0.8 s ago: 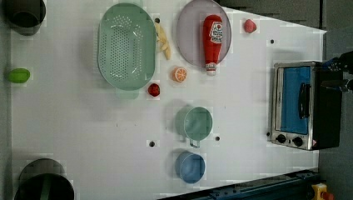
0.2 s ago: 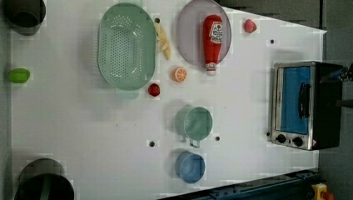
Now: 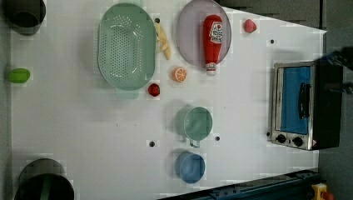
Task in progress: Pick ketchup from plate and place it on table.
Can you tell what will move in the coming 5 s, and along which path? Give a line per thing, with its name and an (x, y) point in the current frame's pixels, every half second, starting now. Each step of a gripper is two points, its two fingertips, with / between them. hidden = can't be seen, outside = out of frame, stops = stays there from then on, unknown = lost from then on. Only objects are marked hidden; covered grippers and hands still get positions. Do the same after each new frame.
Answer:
red ketchup bottle: (212, 43) (212, 43) (212, 43) (212, 43) (212, 43) (212, 42) (213, 39) (243, 32) (268, 32) (261, 65) (255, 98)
black robot gripper: (313, 62)/(326, 87) (257, 61)/(276, 75) (236, 51)/(255, 61) (219, 46)/(238, 53) (206, 43)/(224, 49) (198, 45)/(217, 49) (201, 43)/(216, 45) (230, 34)/(246, 37) (253, 31)/(269, 36) (247, 65)/(263, 69) (242, 99)/(257, 103)

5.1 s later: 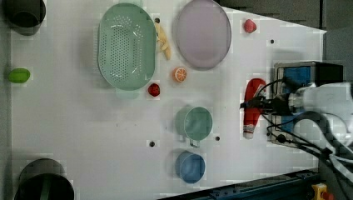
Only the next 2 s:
red ketchup bottle: (253, 106) (240, 107) (231, 108) stops
black robot gripper: (240, 107)/(256, 111) (236, 106)/(252, 112) (246, 100)/(262, 110) (306, 72)/(317, 94) outside

